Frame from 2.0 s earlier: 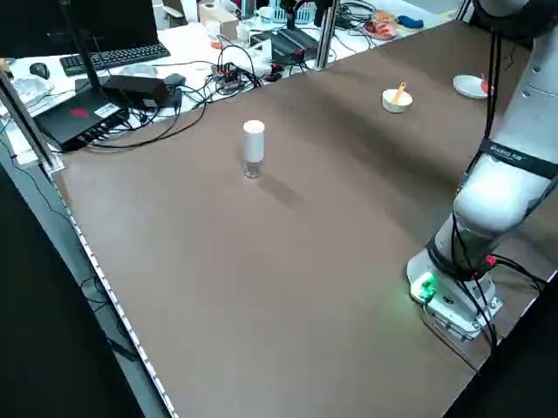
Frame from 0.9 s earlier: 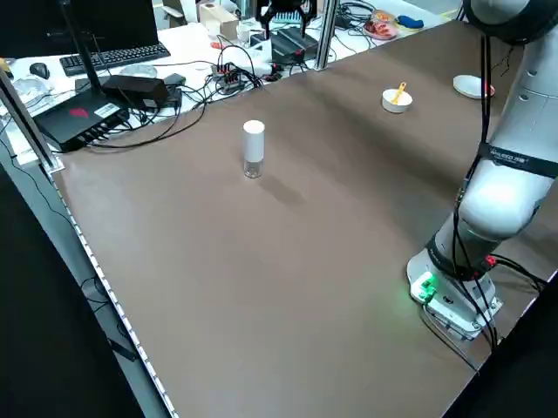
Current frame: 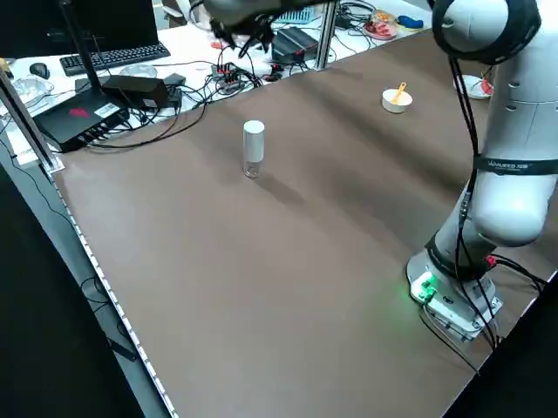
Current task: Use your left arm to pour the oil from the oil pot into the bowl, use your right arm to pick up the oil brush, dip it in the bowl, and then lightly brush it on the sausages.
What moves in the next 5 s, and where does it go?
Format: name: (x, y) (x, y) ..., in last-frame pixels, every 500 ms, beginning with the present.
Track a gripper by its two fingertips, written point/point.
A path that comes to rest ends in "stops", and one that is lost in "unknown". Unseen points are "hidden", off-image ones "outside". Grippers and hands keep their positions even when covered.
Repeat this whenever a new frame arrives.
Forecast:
robot's left gripper: (263, 51)/(233, 47) (243, 98)/(218, 85) (253, 124)/(230, 111) (254, 126)/(231, 112) (253, 121)/(229, 108) (258, 129)/(235, 116) (260, 129)/(238, 117) (257, 127)/(234, 117) (257, 125)/(234, 114) (261, 128)/(238, 117) (265, 139)/(243, 126)

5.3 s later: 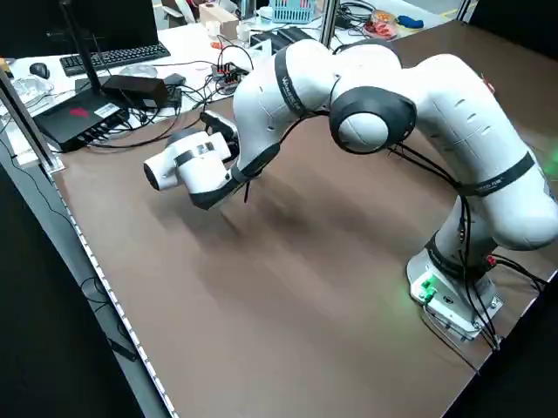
clear oil bottle with white top: hidden hidden hidden hidden (279, 90) (303, 83) (340, 77) (370, 84) (378, 84) (375, 82) (349, 93)
robot's left gripper: (268, 140)/(246, 128) (267, 146)/(246, 135) (263, 145)/(242, 134) (261, 142)/(247, 135) (269, 108)/(256, 102) (317, 76)/(306, 71) (345, 76)/(334, 72) (377, 88)/(365, 83) (390, 99)/(378, 93) (385, 97)/(373, 91) (362, 72)/(349, 69)
robot's right gripper: outside outside outside outside outside outside outside outside (490, 19)/(489, 19) (484, 32)/(482, 30) (470, 43)/(468, 38)

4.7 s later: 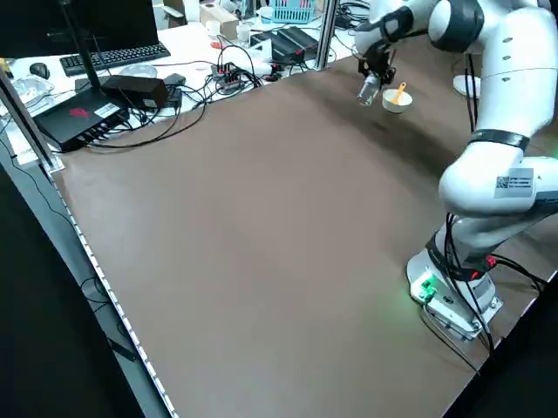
clear oil bottle with white top: (374, 81) (337, 98) (299, 116) (279, 121) (273, 127) (269, 134) (267, 138) stops
orange-handled oil brush: (398, 95) hidden hidden (398, 95) hidden hidden hidden hidden (400, 91) (411, 81) (421, 70)
robot's left gripper: (379, 90)/(366, 85) (351, 73)/(338, 71) (312, 96)/(302, 91) (292, 116)/(281, 107) (282, 130)/(273, 119) (279, 139)/(269, 128) (277, 140)/(260, 127) (253, 126)/(233, 115) (285, 70)/(258, 68) (323, 65)/(295, 66) (326, 38)/(303, 41)
robot's right gripper: (481, 36)/(478, 32) (458, 49)/(456, 43) (424, 58)/(422, 54) (412, 74)/(410, 71) (405, 85)/(403, 82) (404, 88)/(403, 86) (404, 88)/(403, 86) (404, 87)/(403, 86) (402, 83)/(402, 83) (406, 76)/(406, 76) (425, 54)/(425, 53)

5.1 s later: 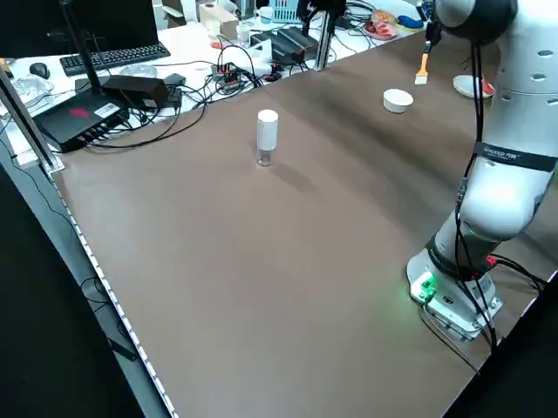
orange-handled oil brush: (423, 69) (455, 62) (479, 60) (481, 63) (480, 68) (479, 72) (480, 74) (481, 75) (489, 80) (478, 72) (455, 75)
robot's left gripper: (327, 33)/(304, 36) (328, 25)/(308, 29) (326, 25)/(307, 29) (327, 16)/(308, 20) (326, 33)/(307, 37) (319, 35)/(300, 40) (318, 28)/(301, 32) (310, 30)/(292, 35) (293, 26)/(276, 32) stops
robot's right gripper: (427, 53)/(427, 52) (458, 45)/(457, 45) (480, 46)/(481, 46) (482, 51)/(482, 51) (480, 59)/(480, 59) (476, 61)/(477, 61) (473, 53)/(474, 53) (477, 61)/(478, 61) (481, 68)/(481, 68) (474, 58)/(475, 58) (454, 47)/(454, 47)

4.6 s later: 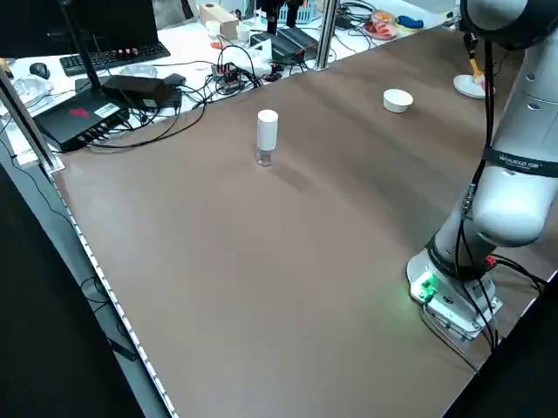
orange-handled oil brush: (476, 71) (450, 76) (424, 81) (403, 85) (401, 88) (399, 91) stops
robot's right gripper: (471, 55)/(471, 55) (450, 47)/(450, 47) (415, 61)/(415, 61) (409, 66)/(408, 66) (406, 73)/(406, 72) (405, 80)/(404, 79) (407, 81)/(403, 78) (410, 79)/(402, 74) (424, 62)/(416, 58) (466, 16)/(461, 13) outside

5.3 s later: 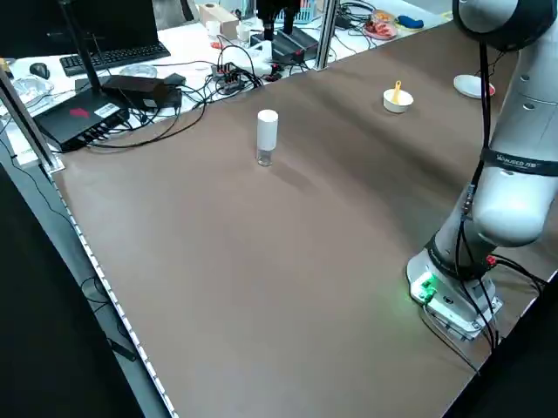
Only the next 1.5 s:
robot's left gripper: (287, 32)/(269, 39) (289, 31)/(271, 38) (317, 23)/(298, 23) (311, 21)/(288, 21)

